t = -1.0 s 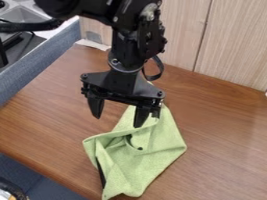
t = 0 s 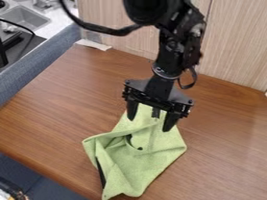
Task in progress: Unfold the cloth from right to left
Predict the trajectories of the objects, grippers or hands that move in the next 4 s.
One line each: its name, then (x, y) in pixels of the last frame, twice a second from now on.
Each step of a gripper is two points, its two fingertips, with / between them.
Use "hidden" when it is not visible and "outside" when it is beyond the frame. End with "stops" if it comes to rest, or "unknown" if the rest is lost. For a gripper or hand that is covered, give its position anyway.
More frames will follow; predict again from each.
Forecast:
green cloth: (136, 144) (136, 144) (137, 144) (134, 143) (129, 139) (116, 138) (106, 138) (104, 137) (103, 137)
black robot gripper: (131, 120)/(165, 131) (138, 125)/(164, 135) (147, 129)/(155, 132) (135, 124)/(141, 125) (105, 107)/(111, 108) (77, 108)/(83, 109) (57, 119)/(63, 120) (44, 114)/(62, 115) (32, 106)/(65, 110)

